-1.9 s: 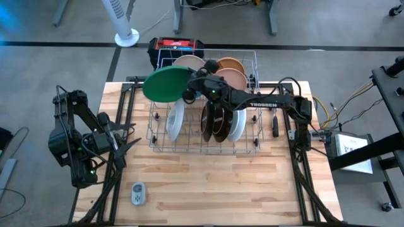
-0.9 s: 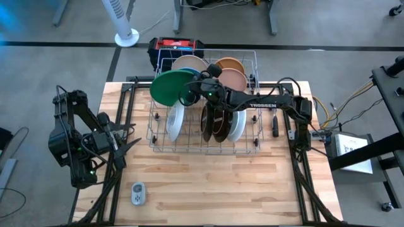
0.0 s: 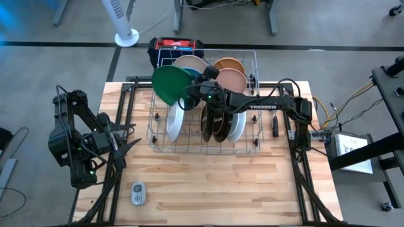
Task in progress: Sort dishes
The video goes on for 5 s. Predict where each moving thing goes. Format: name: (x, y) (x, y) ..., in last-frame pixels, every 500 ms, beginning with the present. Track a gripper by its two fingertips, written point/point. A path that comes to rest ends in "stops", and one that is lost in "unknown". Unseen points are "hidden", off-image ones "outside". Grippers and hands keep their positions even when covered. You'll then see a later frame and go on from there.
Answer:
green plate: (175, 86) (176, 88) (177, 96) stops
robot's left gripper: (137, 125)/(142, 138) (137, 126)/(142, 139) (138, 127)/(142, 140) (138, 127)/(142, 140) (138, 127)/(142, 140) (138, 127)/(142, 140) (138, 128)/(143, 140) (138, 128)/(143, 141) (139, 129)/(143, 142) (146, 141)/(152, 154) (166, 173)/(172, 186)
robot's right gripper: (191, 78)/(192, 75) (192, 73)/(192, 73) (191, 79)/(191, 79) (190, 80)/(191, 79) (189, 82)/(192, 77) (187, 84)/(192, 74) (189, 85)/(196, 73) (189, 89)/(196, 76) (194, 94)/(202, 80) (201, 134)/(204, 117) (204, 160)/(204, 142)

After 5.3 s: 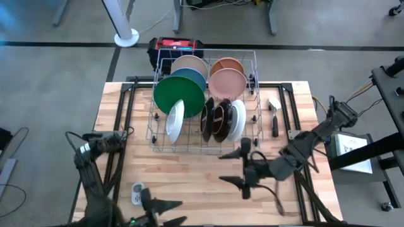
robot's left gripper: (180, 200)/(184, 214) (215, 190)/(213, 205) (194, 172)/(192, 187) (175, 157)/(174, 171) (154, 115)/(158, 120) (139, 97)/(139, 97) (124, 92)/(124, 92) (118, 89)/(118, 89) stops
robot's right gripper: (217, 174)/(217, 156) (228, 181)/(229, 163) (244, 171)/(244, 153) (233, 153)/(235, 136) (246, 144)/(248, 129) (251, 140)/(253, 126) (251, 140)/(254, 127) (253, 133)/(256, 121) (255, 129)/(257, 120) (256, 134)/(257, 123) (259, 144)/(257, 132)

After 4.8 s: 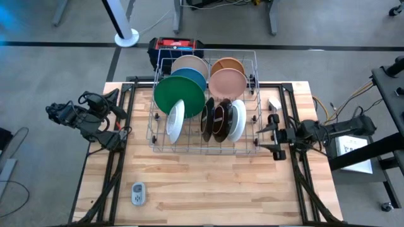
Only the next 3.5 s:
robot's right gripper: (258, 146)/(256, 134) (264, 149)/(260, 138) (261, 152)/(258, 141) stops

